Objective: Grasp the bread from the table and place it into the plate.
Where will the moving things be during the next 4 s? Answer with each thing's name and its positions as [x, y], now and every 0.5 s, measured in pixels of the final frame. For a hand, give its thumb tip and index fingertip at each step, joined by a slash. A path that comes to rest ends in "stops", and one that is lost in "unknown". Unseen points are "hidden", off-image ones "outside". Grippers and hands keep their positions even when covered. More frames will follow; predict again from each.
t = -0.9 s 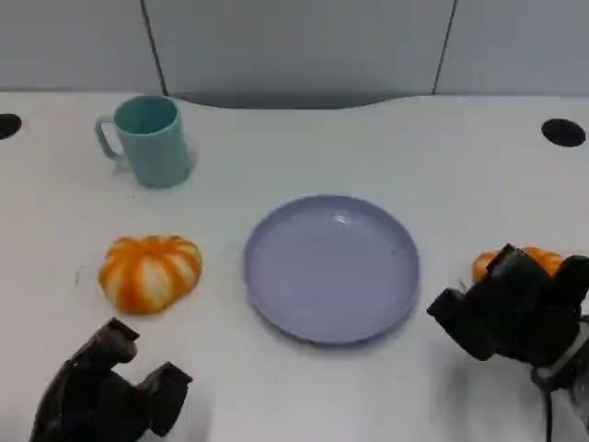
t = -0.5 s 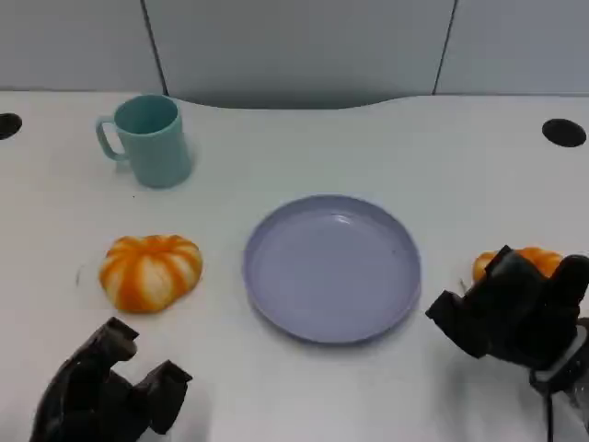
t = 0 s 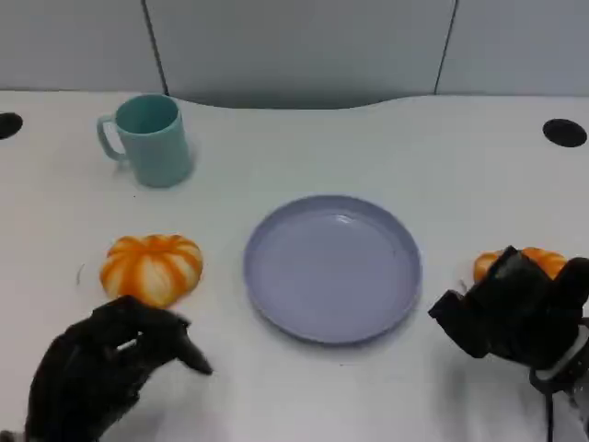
orange striped bread: [150, 273] [150, 273] [156, 247] [171, 183] [187, 120] [292, 181] [314, 276] [317, 285] [320, 285]
left robot hand: [182, 324]/[209, 371] [179, 317]/[181, 260] [181, 285]/[173, 180] [191, 215]/[195, 145] [200, 146]/[218, 110] [299, 200]/[322, 165] [318, 265]/[347, 198] [280, 256]/[320, 152] [106, 277]/[237, 205]
right robot hand: [579, 263]/[517, 256] [579, 262]/[519, 254] [577, 260]/[518, 252] [574, 260]/[514, 250] [571, 259]/[510, 248] [571, 257]/[508, 237] [562, 259]/[499, 238] [561, 260]/[500, 242] [553, 259]/[498, 245]

